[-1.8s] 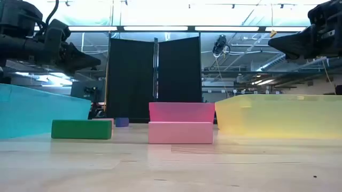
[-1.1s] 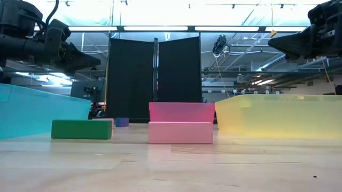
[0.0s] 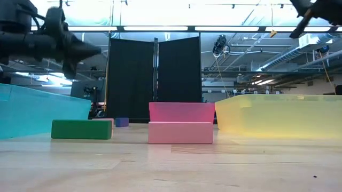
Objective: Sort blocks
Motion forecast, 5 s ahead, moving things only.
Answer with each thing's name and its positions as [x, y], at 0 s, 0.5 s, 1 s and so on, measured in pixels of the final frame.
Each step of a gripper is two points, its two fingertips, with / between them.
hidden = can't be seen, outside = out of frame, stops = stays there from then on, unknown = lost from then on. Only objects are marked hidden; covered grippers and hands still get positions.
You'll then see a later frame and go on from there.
robot's left gripper: [101, 51]/[101, 50] [98, 24]/[97, 22] outside outside outside [111, 7]/[109, 3] outside stops
robot's right gripper: outside outside/[237, 3] outside outside outside outside outside outside outside outside outside

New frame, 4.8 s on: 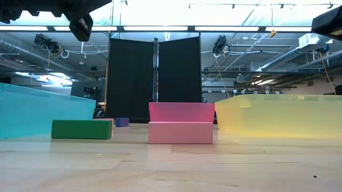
green block: [82, 130] [82, 130] [82, 130] [82, 130] [82, 130] [82, 130] [82, 130] [99, 118] [163, 74] [238, 66] [254, 109]
purple block: hidden hidden [192, 25] [186, 79] hidden hidden hidden hidden hidden hidden hidden
robot's left gripper: outside outside outside outside [108, 30]/[107, 26] [115, 88]/[112, 86] [99, 113]/[82, 115] [89, 138]/[78, 142] [167, 77]/[168, 77] [242, 69]/[245, 67] [250, 74]/[263, 68]
robot's right gripper: outside outside/[325, 5] [191, 23]/[193, 24] [183, 74]/[187, 73] [180, 43]/[190, 45] outside/[226, 5] [226, 22]/[230, 31] [223, 14]/[227, 24] outside outside outside

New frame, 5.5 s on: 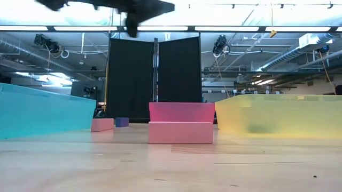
pink block: [181, 133] [181, 133] [181, 133] [181, 133] [181, 133] [182, 134] [188, 138] [183, 136] [154, 110] [94, 35] [59, 39]
robot's left gripper: [174, 7]/outside outside outside outside outside outside outside outside outside outside outside
robot's right gripper: outside outside outside/[168, 1] outside/[167, 8] [165, 51]/[168, 60] [163, 102]/[167, 105] [175, 147]/[177, 140] [173, 146]/[175, 143] [128, 99]/[133, 100] [88, 21]/[96, 27] [35, 30]/[46, 37]

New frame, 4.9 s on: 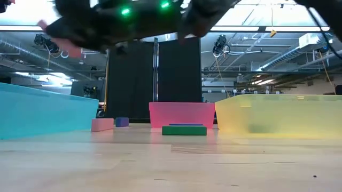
green block: [184, 131] [184, 131] [184, 131] [184, 131] [184, 131] [184, 131] [184, 131] [189, 125] [214, 94] [238, 64] [246, 76]
robot's left gripper: outside outside outside outside [131, 11]/outside [175, 68]/[181, 62] [190, 119]/[196, 121] [183, 134]/[187, 138] [187, 135]/[188, 137] [236, 65]/[241, 63] [243, 76]/[248, 73]
robot's right gripper: [49, 33]/[59, 39] [16, 51]/[37, 61] [84, 42]/[96, 51] [204, 13]/[210, 20] [246, 3]/[251, 9] outside outside outside outside outside outside

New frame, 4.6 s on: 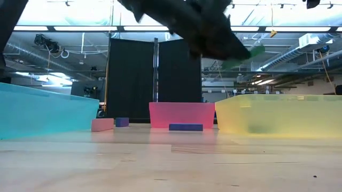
green block: [243, 58] [247, 81] [250, 103] [253, 126] stops
pink block: hidden hidden hidden hidden hidden hidden hidden hidden [162, 52] [63, 41] [22, 59]
robot's left gripper: [242, 61]/[247, 58] [245, 78]/[250, 75] [239, 67]/[252, 55] [167, 4]/outside outside outside outside outside outside outside outside
robot's right gripper: outside outside outside outside outside outside outside outside/[335, 145] [144, 43]/[148, 48] [46, 21]/[56, 28] [4, 44]/[28, 58]

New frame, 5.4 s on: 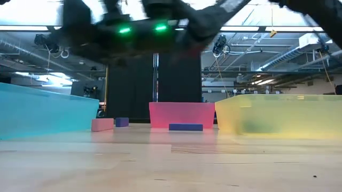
robot's left gripper: outside [111, 8]/outside [144, 16]/outside [173, 10]/outside [179, 1]/outside [156, 38]/[160, 25] [136, 70]/[143, 64] [126, 89]/[134, 85] [164, 55]/[172, 45] [159, 63]/[167, 54] [129, 91]/[138, 87]
robot's right gripper: [51, 36]/[70, 49] [181, 13]/[187, 24] outside/[230, 2] outside outside outside outside outside outside stops

